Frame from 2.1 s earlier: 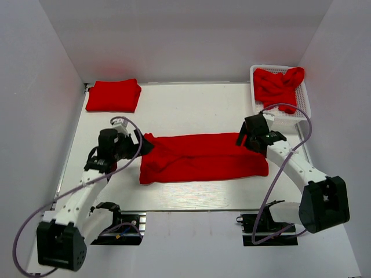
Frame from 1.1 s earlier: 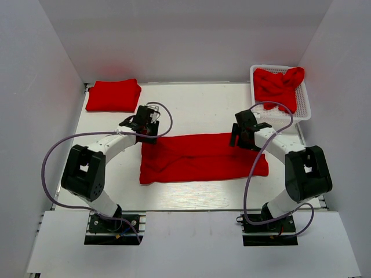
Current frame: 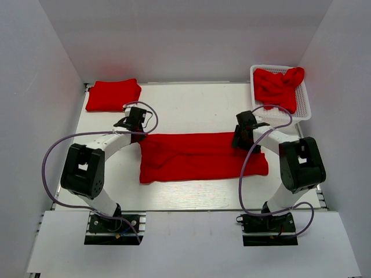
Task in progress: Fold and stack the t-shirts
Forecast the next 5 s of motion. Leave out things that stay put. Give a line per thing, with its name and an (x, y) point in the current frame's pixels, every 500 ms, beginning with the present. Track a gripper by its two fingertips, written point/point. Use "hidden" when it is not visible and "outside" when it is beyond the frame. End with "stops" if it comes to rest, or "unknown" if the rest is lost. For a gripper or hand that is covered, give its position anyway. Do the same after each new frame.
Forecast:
robot's left gripper: (136, 138)/(136, 138) (137, 137)/(138, 136) (130, 125)/(147, 120) (155, 135)/(167, 141) (160, 141)/(166, 145) (168, 146)/(168, 146) (180, 155)/(180, 155) (181, 161)/(181, 161) (182, 161)/(186, 165) (174, 150)/(187, 156) (144, 157)/(161, 153)
robot's right gripper: (237, 148)/(252, 152) (238, 146)/(253, 151) (238, 135)/(256, 139) (240, 139)/(258, 142) (240, 140)/(258, 143) (240, 141)/(258, 144) (240, 143)/(258, 146) (240, 145)/(258, 149) (241, 144)/(259, 148) (232, 143)/(249, 145) (185, 157)/(198, 153)

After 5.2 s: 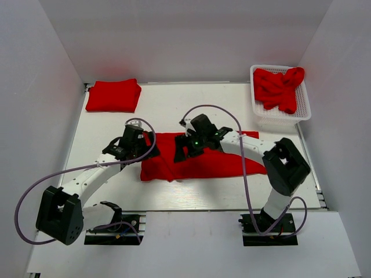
red t-shirt: (202, 155) (202, 155) (202, 155) (202, 155) (202, 155) (202, 155) (202, 155) (202, 155) (203, 154) (198, 148) (189, 140)
robot's left gripper: (142, 157)/(159, 152) (143, 166)/(156, 163) (147, 171)/(151, 170) (147, 173)/(149, 172) (147, 173)/(149, 173) (147, 173)/(149, 173) (147, 173)/(149, 172) (141, 161)/(157, 157) (157, 147)/(173, 144) (170, 118)/(185, 116) (198, 99)/(208, 98)
robot's right gripper: (174, 161)/(186, 157) (173, 163)/(183, 161) (174, 161)/(176, 160) (179, 157)/(179, 157) (184, 154)/(184, 154) (186, 148)/(186, 148) (189, 146)/(189, 146) (180, 145)/(195, 139) (215, 137)/(232, 137) (219, 147)/(235, 150) (178, 170)/(190, 167)

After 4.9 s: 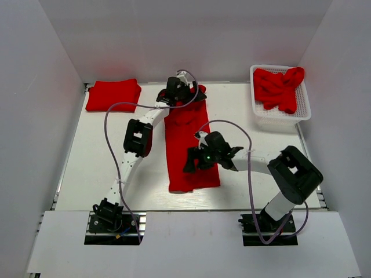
red t-shirt: (190, 141) (186, 137) (186, 137) (186, 137) (186, 138) (186, 139) (185, 135) (185, 126) (185, 122) stops
robot's left gripper: (195, 99)/(206, 98) (198, 98)/(209, 97) (157, 106)/(174, 104) (142, 180)/(159, 177) (154, 177)/(166, 176) (161, 185)/(161, 185) (167, 170)/(167, 170) (170, 143)/(170, 143) (165, 130)/(165, 130) (166, 127)/(166, 127) (165, 126)/(165, 126)
robot's right gripper: (183, 171)/(196, 167) (174, 166)/(188, 161) (199, 172)/(216, 171) (199, 185)/(215, 186) (195, 182)/(208, 183) (203, 185)/(203, 185) (201, 173)/(201, 173) (203, 146)/(203, 146) (205, 134)/(205, 134) (205, 131)/(205, 131) (203, 129)/(203, 129)

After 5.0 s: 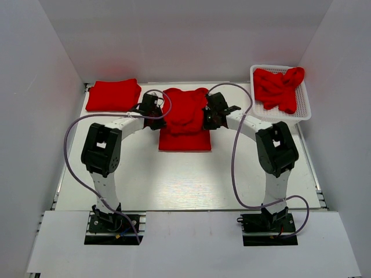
red t-shirt: (185, 120) (185, 119) (185, 119) (185, 119) (185, 119) (186, 119) (187, 126) (186, 145) (186, 138) (184, 132) (182, 125)
robot's left gripper: (165, 126)/(165, 126) (163, 123)/(169, 120) (158, 112)/(170, 104) (148, 120)/(163, 115) (154, 143)/(167, 141) (160, 146)/(167, 145) (164, 155)/(164, 155) (165, 167)/(165, 167) (161, 139)/(161, 139) (159, 122)/(159, 122) (157, 114)/(157, 114)
robot's right gripper: (203, 128)/(203, 128) (200, 120)/(204, 121) (197, 109)/(210, 113) (208, 121)/(223, 123) (205, 142)/(218, 144) (204, 146)/(211, 148) (211, 157)/(211, 157) (217, 170)/(217, 170) (213, 138)/(213, 138) (211, 121)/(211, 121) (207, 109)/(207, 109)

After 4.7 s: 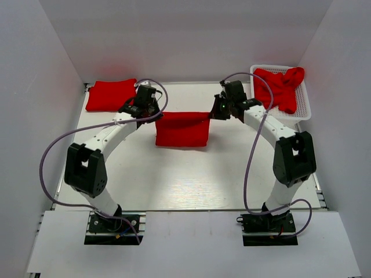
red t-shirt: (183, 129) (182, 123) (181, 121) (181, 120) (181, 119) (183, 119) (179, 114) (161, 97) (138, 88) (132, 87) (129, 82)
robot's left gripper: (159, 116)/(159, 116) (158, 109)/(158, 109) (159, 111)/(159, 111) (148, 98)/(161, 92) (149, 120)/(163, 116) (160, 121)/(170, 121) (167, 117)/(167, 117) (152, 81)/(152, 81) (130, 75)/(130, 75) (123, 73)/(123, 73) (123, 68)/(123, 68)
robot's right gripper: (210, 117)/(210, 117) (206, 107)/(206, 107) (205, 106)/(205, 106) (198, 90)/(209, 94) (204, 104)/(217, 106) (210, 117)/(224, 119) (221, 126)/(237, 127) (231, 131)/(248, 133) (236, 124)/(254, 127) (236, 123)/(254, 127) (234, 125)/(251, 128)

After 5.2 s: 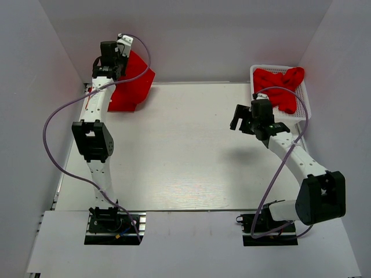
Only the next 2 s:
red t-shirt: (128, 79) (121, 87) (116, 91) stops
robot's left gripper: (120, 67)/(120, 67) (107, 79)/(107, 79) (93, 86)/(104, 87) (85, 79)/(102, 79) (136, 118)/(154, 117)
robot's right gripper: (232, 124)/(249, 128) (229, 120)/(246, 124) (226, 120)/(243, 123) (226, 119)/(243, 123) (237, 138)/(255, 142)

